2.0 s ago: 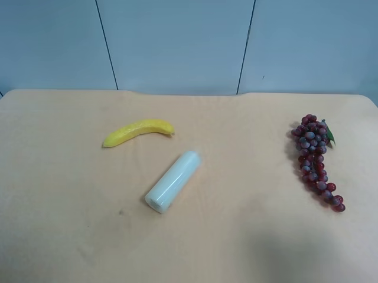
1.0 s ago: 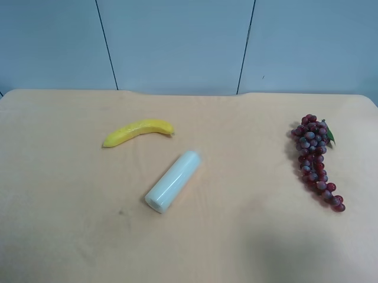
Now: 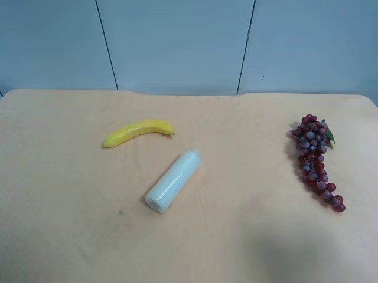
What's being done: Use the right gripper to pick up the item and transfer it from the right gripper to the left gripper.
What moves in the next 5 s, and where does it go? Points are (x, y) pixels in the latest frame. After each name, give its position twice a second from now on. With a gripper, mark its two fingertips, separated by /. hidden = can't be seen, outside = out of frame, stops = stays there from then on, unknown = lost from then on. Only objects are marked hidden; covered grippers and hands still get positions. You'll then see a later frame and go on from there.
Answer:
right gripper: outside outside outside (360, 121)/(377, 126) (312, 124)/(366, 126) (294, 128)/(340, 128) (297, 139)/(341, 141) (291, 141)/(332, 145) (290, 143)/(327, 146) (303, 140)/(317, 142) (303, 138)/(317, 141)

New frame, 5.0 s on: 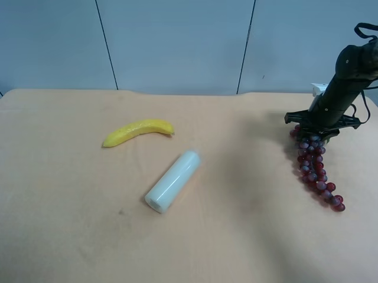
bunch of purple grapes: (314, 161) (312, 149) (288, 136) (246, 112) (209, 100) (199, 81) (199, 79) (199, 81) (196, 81) (189, 82) (184, 83)
left gripper: outside outside outside outside outside outside (11, 126)/(5, 127) (75, 93)/(68, 96) (112, 89)/(106, 90) (141, 106)/(135, 101) (164, 112)/(155, 104)
right gripper: (303, 140)/(317, 142) (306, 124)/(318, 126) (283, 114)/(293, 116) (242, 93)/(249, 96) (205, 83)/(211, 84) (194, 64)/(199, 66) (193, 60)/(198, 62) (193, 61)/(198, 64) (191, 61)/(196, 64) (183, 61)/(188, 63) (177, 61)/(182, 64)

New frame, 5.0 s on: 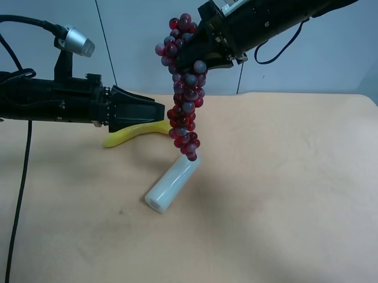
bunch of purple grapes: (184, 83) (183, 81) (184, 80) (183, 82) (184, 88) (189, 90) (189, 93) (191, 98) (193, 103) stops
left gripper: (164, 112)/(155, 104) (179, 105)/(170, 100) (197, 103)/(187, 98) (208, 101)/(197, 95) (207, 99)/(199, 94) (204, 99)/(201, 96) (204, 99)/(201, 96) (205, 98)/(202, 96) (205, 98)/(202, 95) stops
right gripper: (177, 61)/(182, 64) (177, 59)/(182, 61) (177, 57)/(182, 59) (176, 59)/(181, 61) (175, 63)/(180, 65) (174, 60)/(181, 65) (184, 59)/(199, 66) (221, 59)/(248, 58) (258, 60)/(297, 51) outside outside

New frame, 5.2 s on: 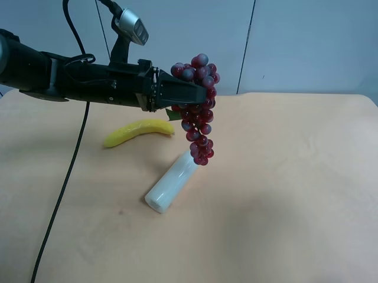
bunch of purple grapes: (196, 105) (196, 107) (196, 108) (195, 111) (194, 113) (184, 117) (138, 129) (91, 141) (63, 150) (64, 154) (64, 156)
left gripper: (206, 94)/(202, 94) (206, 97)/(202, 97) (206, 98)/(202, 98) (205, 98)/(202, 99) (205, 99)/(201, 100) (195, 102)/(191, 103) (149, 116)/(144, 115) (103, 129)/(96, 128) (76, 139)/(68, 138) (79, 146)/(71, 144) (90, 153)/(58, 146)

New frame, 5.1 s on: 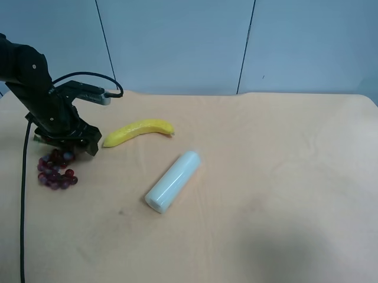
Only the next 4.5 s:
left gripper: (93, 154)/(56, 146) (94, 155)/(56, 144) (77, 124)/(30, 112) (29, 93)/(5, 82) outside outside outside outside outside outside

